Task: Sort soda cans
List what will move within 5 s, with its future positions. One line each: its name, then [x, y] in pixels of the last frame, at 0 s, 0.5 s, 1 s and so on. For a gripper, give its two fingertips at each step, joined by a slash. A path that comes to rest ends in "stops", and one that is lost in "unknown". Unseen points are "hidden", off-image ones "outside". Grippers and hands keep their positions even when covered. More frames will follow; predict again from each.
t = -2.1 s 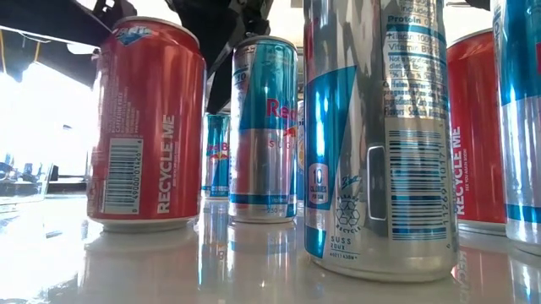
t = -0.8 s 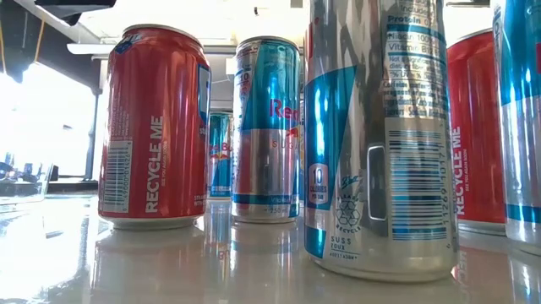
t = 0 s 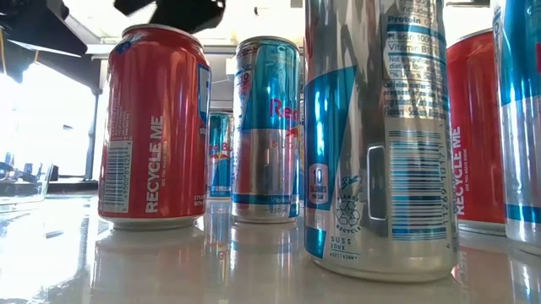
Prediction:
red Fanta can: [155, 127] [167, 132] [138, 129] [112, 126] [103, 124] [104, 130] [104, 136] [92, 136] stops
robot's left gripper: [86, 47]/[12, 5] [93, 51]/[33, 16] [107, 35]/[71, 10] [106, 29]/outside [103, 29]/outside [91, 23]/outside [119, 52]/[72, 31] [113, 63]/[72, 52] [109, 50]/[68, 5] [129, 78]/[112, 35] [123, 110]/[110, 91]
robot's right gripper: [127, 24]/[147, 55] [144, 64]/[166, 92] [103, 51]/[151, 80] [101, 65]/[153, 90] [66, 34]/[133, 73] outside/[146, 39] [130, 65]/[173, 80] [90, 53]/[142, 79] [156, 28]/[197, 50] [169, 30]/[208, 47] [171, 31]/[209, 46]

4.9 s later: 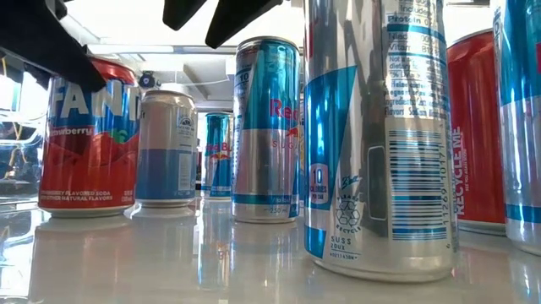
red Fanta can: [90, 136] [89, 137] [29, 48] hidden hidden hidden hidden hidden hidden hidden hidden
robot's left gripper: [122, 109]/[108, 89] [130, 117]/[122, 102] [63, 15]/outside outside outside outside outside outside outside outside outside
robot's right gripper: [171, 31]/[209, 46] [171, 28]/[210, 44] [171, 25]/[210, 41] [167, 22]/[209, 37] [160, 19]/[203, 34] [159, 26]/[203, 43] [156, 26]/[201, 43] [158, 28]/[201, 43] stops

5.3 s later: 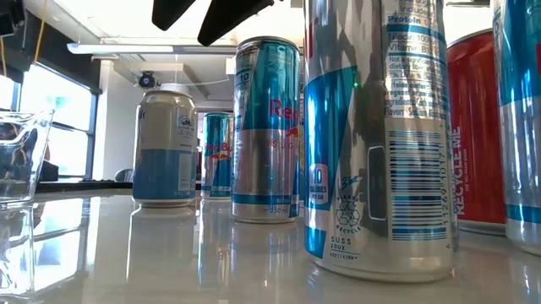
robot's left gripper: outside outside outside outside outside outside outside outside outside outside [42, 116]/outside
robot's right gripper: [161, 30]/[202, 43] [161, 29]/[202, 42] [161, 28]/[202, 42] [163, 23]/[203, 35] [164, 24]/[204, 35] [163, 24]/[204, 36] [163, 20]/[203, 33] [163, 20]/[204, 33] [170, 24]/[208, 34] [298, 6]/[310, 7] outside

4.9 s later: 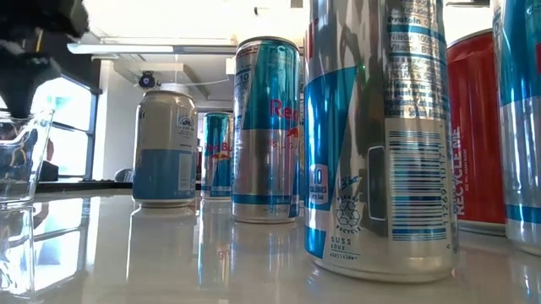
red Fanta can: [490, 133] [490, 133] [490, 133] [491, 132] [492, 129] hidden hidden hidden [83, 19] [85, 19] [91, 95]
clear plastic bin: [21, 158] [34, 158] stops
robot's left gripper: [26, 122]/outside [126, 72]/[111, 47] [131, 53]/[117, 32] [131, 53]/[116, 36] [130, 54]/[116, 36] [130, 54]/[118, 32] outside outside outside [67, 0]/outside outside
robot's right gripper: outside outside outside/[495, 20] [429, 37]/[488, 62] [448, 101]/[499, 114] [469, 3]/[498, 28] outside outside/[176, 1] outside/[151, 12] outside [141, 31]/[125, 56]

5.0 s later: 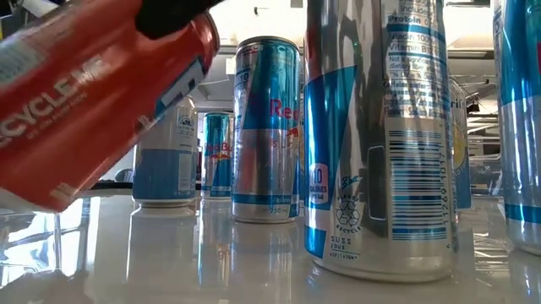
red Fanta can: [91, 95] [103, 103] [123, 122] [125, 131] [193, 171] [216, 175] [216, 175] [205, 175] [177, 175] [149, 175] [130, 175]
blue and silver Red Bull can: [266, 130] [266, 130] [266, 130] [268, 130] [275, 132] stops
robot's left gripper: outside [41, 10]/outside [25, 27]/outside [25, 27]/outside [24, 27]/outside outside [180, 46]/[53, 17] [235, 141]/[158, 168] [199, 176]/[123, 206] [145, 179]/[74, 210] [104, 159]/[31, 181]
robot's right gripper: [141, 31]/[125, 56] [153, 46]/[142, 72] [166, 68]/[159, 90] [139, 70]/[140, 91] [93, 52]/[114, 79] outside outside outside outside outside outside

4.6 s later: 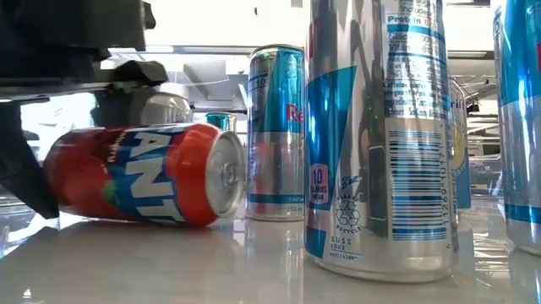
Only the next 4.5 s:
red Fanta can: [144, 175] [126, 175] [109, 175] [96, 167] [103, 128] [110, 89] hidden hidden hidden hidden
robot's left gripper: [136, 176]/[64, 209] [92, 172]/[11, 195] [65, 198]/outside [84, 171]/outside [118, 188]/[25, 203] [141, 126]/[111, 130] outside outside outside outside

